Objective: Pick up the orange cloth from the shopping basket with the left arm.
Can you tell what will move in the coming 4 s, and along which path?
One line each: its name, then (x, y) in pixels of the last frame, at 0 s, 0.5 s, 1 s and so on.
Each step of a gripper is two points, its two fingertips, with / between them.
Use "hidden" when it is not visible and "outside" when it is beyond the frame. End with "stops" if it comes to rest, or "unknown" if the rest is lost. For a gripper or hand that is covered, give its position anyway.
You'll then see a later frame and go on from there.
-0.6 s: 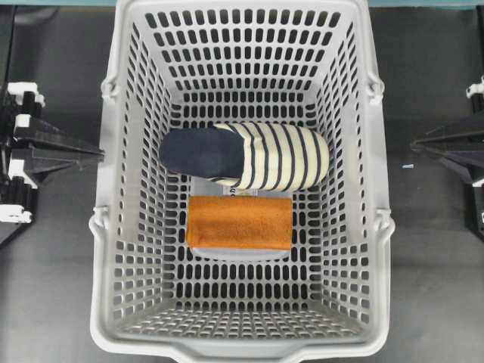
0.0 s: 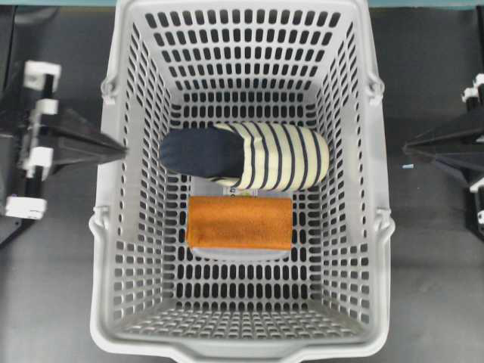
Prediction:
orange cloth: (240, 222) (240, 222) (240, 222) (240, 222) (239, 224) (236, 225) (235, 211) (234, 197) (233, 188)
robot's left gripper: (128, 143)/(127, 150) (204, 147)/(202, 178) (244, 175)/(240, 236) (255, 190)/(254, 246) (252, 197)/(251, 250) (249, 215)/(249, 228) (266, 186)/(265, 202) (252, 168)/(251, 186) (246, 165)/(245, 182)
robot's right gripper: (423, 150)/(421, 134) (428, 176)/(423, 109) (432, 174)/(426, 107) (436, 172)/(431, 103) (439, 171)/(433, 102) (443, 169)/(437, 100) (456, 164)/(450, 94) stops

